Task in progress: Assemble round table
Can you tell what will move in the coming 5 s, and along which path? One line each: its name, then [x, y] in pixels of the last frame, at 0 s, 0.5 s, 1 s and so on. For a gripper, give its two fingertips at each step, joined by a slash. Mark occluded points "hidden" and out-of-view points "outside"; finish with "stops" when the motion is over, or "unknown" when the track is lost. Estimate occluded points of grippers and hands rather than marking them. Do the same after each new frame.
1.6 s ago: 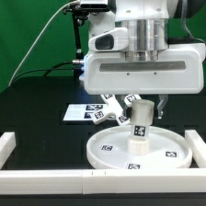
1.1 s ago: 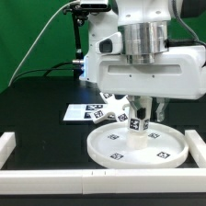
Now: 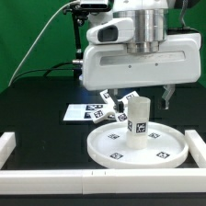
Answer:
white round tabletop: [138, 145] [138, 145] [138, 145] [136, 146] [135, 148] [133, 150] [124, 152] [125, 151] stops
white cylindrical table leg: [138, 118] [138, 118] [138, 118] [137, 119] [135, 121] [133, 123] [124, 125] stops
gripper: [123, 112]/[159, 109] [123, 109]/[157, 105] [121, 111]/[154, 108] [122, 114]/[148, 112] [136, 113]/[137, 113] [136, 108]/[137, 107] [122, 106]/[151, 103] [111, 106]/[143, 103] [105, 108]/[137, 104] [105, 118]/[139, 115] [113, 120]/[134, 119]

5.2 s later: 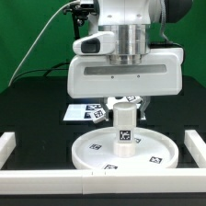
white round tabletop: [125, 152] [134, 152] [139, 152] stops
white cylindrical table leg: [125, 125] [133, 125] [137, 125] [139, 125] [139, 125] [139, 125] [141, 125] [140, 125] stops
gripper: [113, 120]/[135, 119] [123, 120]/[144, 122] [132, 118]/[144, 123] [136, 118]/[146, 123] [127, 118]/[158, 121] [126, 120]/[161, 118] [129, 120]/[154, 119] [130, 119]/[152, 122] [134, 118]/[146, 124] [135, 118]/[146, 124] [126, 119]/[158, 122]

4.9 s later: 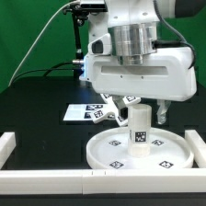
gripper: [127, 119]/[158, 122] [123, 120]/[159, 118] [130, 120]/[152, 119] [129, 119]/[149, 122] [133, 117]/[142, 122] [132, 114]/[150, 123] [126, 116]/[157, 120] [127, 120]/[162, 118] [131, 119]/[153, 120] [131, 118]/[152, 122] [134, 117]/[146, 123]

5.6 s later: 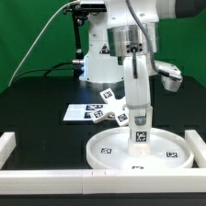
gripper: [141, 117]/[141, 123] [144, 117]/[138, 124] [146, 117]/[136, 124] [147, 116]/[134, 126] [152, 90]/[144, 98] [154, 85]/[152, 93] [133, 88]/[153, 91] [128, 91]/[153, 91] [106, 91]/[132, 92] [97, 97]/[125, 98] [92, 99]/[120, 98]

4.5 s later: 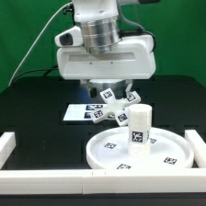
white cross-shaped table base: [115, 108] [115, 108] [115, 108] [115, 108] [115, 108] [115, 108] [115, 108] [115, 108] [115, 108] [115, 107] [117, 93]
gripper: [97, 97]/[125, 98] [92, 99]/[120, 98] [95, 97]/[123, 97] [97, 98]/[122, 99] [98, 99]/[123, 101] [100, 102]/[125, 104] [102, 104]/[126, 106] [102, 106]/[127, 109] [103, 107]/[127, 110] [107, 107]/[123, 109] [110, 94]/[127, 95]

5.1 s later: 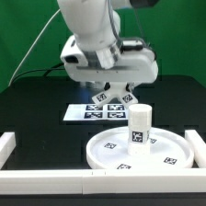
white cross-shaped table base: [117, 90] [118, 85] [120, 81] [122, 80] [131, 74] [135, 77] [139, 82] [140, 92] [140, 94] stops
gripper: [110, 89]/[128, 89] [109, 87]/[128, 87] [110, 81]/[131, 80] [111, 81]/[133, 80] [120, 73]/[144, 72] [125, 77]/[151, 76] [126, 79]/[152, 78] [126, 93]/[152, 92] [127, 94]/[152, 94] [129, 88]/[154, 88] [128, 93]/[153, 93]

